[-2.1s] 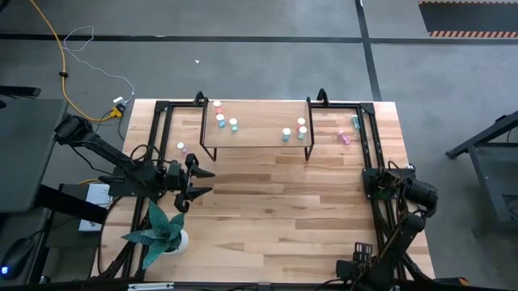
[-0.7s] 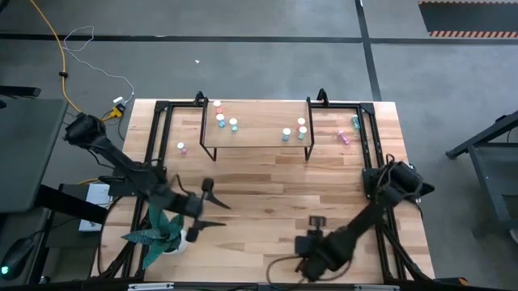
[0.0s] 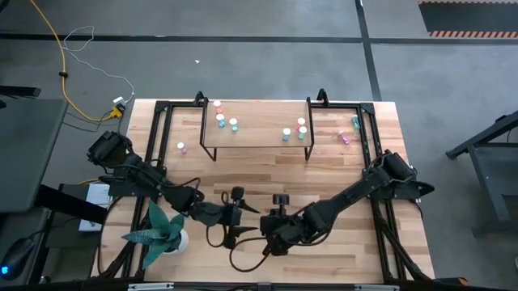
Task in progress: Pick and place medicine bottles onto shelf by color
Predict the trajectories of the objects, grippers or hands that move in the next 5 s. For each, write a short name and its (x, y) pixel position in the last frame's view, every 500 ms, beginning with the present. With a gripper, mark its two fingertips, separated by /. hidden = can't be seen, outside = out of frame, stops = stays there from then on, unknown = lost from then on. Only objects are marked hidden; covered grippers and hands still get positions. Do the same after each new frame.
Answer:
teal medicine bottle with white cap: hidden hidden hidden (256, 214) (251, 204) (241, 193) (240, 196) (240, 196) (240, 189) (243, 187) (248, 192)
robot's left gripper: (260, 214)/(258, 228) (260, 213)/(259, 227) (260, 216)/(259, 222) (259, 213)/(258, 219) (249, 199)/(249, 205) (238, 191)/(239, 197) (236, 192)/(236, 198) (236, 192)/(236, 198) (235, 185)/(236, 191) (238, 182)/(239, 188) (244, 189)/(243, 195)
robot's right gripper: (265, 224)/(265, 219) (259, 219)/(259, 213) (258, 219)/(259, 214) (259, 219)/(260, 213) (276, 216)/(277, 204) (283, 224)/(286, 213) (260, 203)/(262, 191) (257, 199)/(261, 183) (257, 201)/(260, 184) (256, 196)/(258, 180) (255, 201)/(255, 185)

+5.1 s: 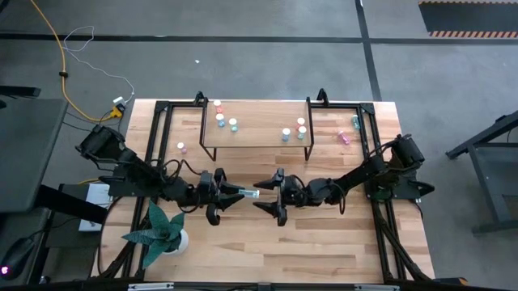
teal medicine bottle with white cap: (248, 193) (249, 195) (249, 194) (253, 189) (262, 180) (270, 170) hidden hidden hidden hidden hidden
robot's left gripper: (245, 190)/(244, 196) (245, 191)/(244, 197) (245, 191)/(245, 197) (245, 191)/(245, 197) (243, 191)/(243, 201) (231, 193)/(229, 208) stops
robot's right gripper: (253, 203)/(253, 186) (250, 203)/(251, 188) (250, 200)/(251, 190) (250, 196)/(251, 191) (250, 196)/(251, 191) (262, 179)/(264, 174) (273, 142)/(277, 137) (286, 117)/(291, 114) (285, 124)/(290, 122) stops

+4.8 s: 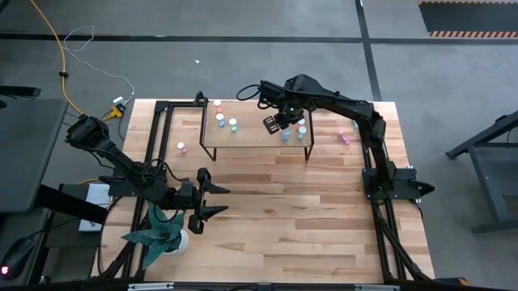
robot's left gripper: (230, 192)/(228, 207) (230, 192)/(228, 207) (230, 193)/(228, 207) (230, 193)/(229, 208) (230, 193)/(229, 208) (230, 193)/(229, 208) (233, 188)/(232, 203) (221, 150)/(221, 164) (220, 149)/(220, 161) (225, 155)/(225, 167) (225, 163)/(223, 174)
robot's right gripper: (285, 125)/(289, 123) (284, 126)/(289, 124) (284, 127)/(289, 124) (284, 126)/(290, 122) (284, 123)/(293, 118) (280, 119)/(289, 111) (298, 131)/(304, 120) (318, 143)/(324, 134) (339, 140)/(349, 135) (339, 141)/(348, 137) (343, 142)/(352, 137)

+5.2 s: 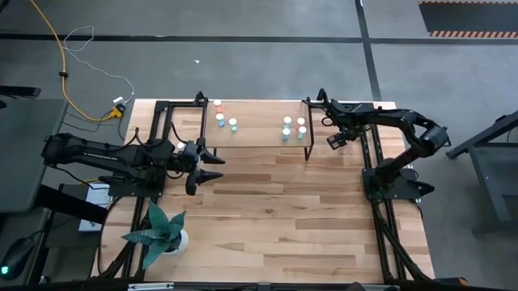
pink medicine bottle with white cap: (343, 137) hidden hidden hidden hidden hidden (325, 103) (293, 137) (268, 159) (253, 167) (243, 175)
robot's left gripper: (225, 163)/(223, 174) (225, 166)/(222, 178) (225, 167)/(222, 179) (225, 167)/(222, 179) (225, 167)/(222, 179) (225, 166)/(223, 177) (225, 164)/(223, 175) (225, 161)/(224, 173) (236, 167)/(235, 182) (243, 165)/(244, 179) (244, 169)/(244, 183)
robot's right gripper: (344, 142)/(352, 138) (342, 141)/(347, 139) (339, 142)/(344, 141) (340, 144)/(345, 143) (340, 143)/(343, 142) (340, 135)/(343, 134) (322, 112)/(325, 111) (291, 144)/(292, 139) (262, 167)/(263, 162) (251, 172)/(252, 168) (243, 182)/(243, 177)

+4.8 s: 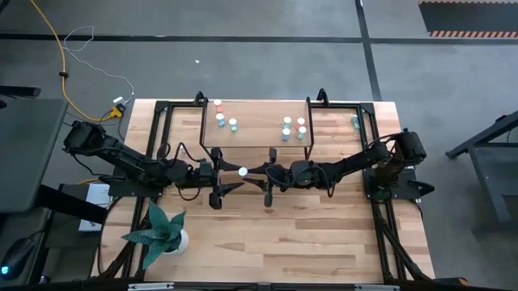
pink medicine bottle with white cap: (244, 173) (243, 178) (243, 178) (243, 178) (239, 173) (240, 159) (248, 143) (255, 133) stops
robot's left gripper: (244, 169)/(244, 182) (248, 171)/(247, 185) (252, 173)/(252, 184) (252, 177)/(252, 182) (252, 176)/(252, 181) (240, 152)/(241, 157) (258, 139)/(260, 143) (260, 130)/(263, 133) (257, 127)/(261, 130) (255, 126)/(263, 134) (248, 123)/(259, 135)
robot's right gripper: (243, 178)/(244, 173) (243, 183)/(243, 178) (243, 183)/(243, 178) (243, 183)/(243, 178) (244, 184)/(245, 173) (261, 173)/(265, 162) (266, 165)/(272, 154) stops

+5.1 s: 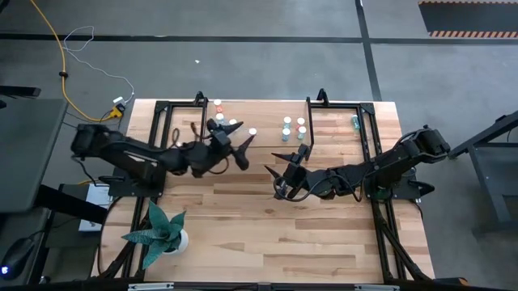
robot's left gripper: (244, 123)/(255, 134) (226, 146)/(229, 162) (210, 146)/(212, 161) stops
robot's right gripper: (265, 165)/(271, 154) (265, 165)/(271, 154) (291, 127)/(303, 121) (332, 86)/(343, 85) (348, 110)/(358, 109) (348, 120)/(358, 119) (349, 122)/(359, 121) (348, 119)/(356, 120) (357, 115)/(364, 120) (358, 121)/(364, 128) (354, 121)/(361, 127)

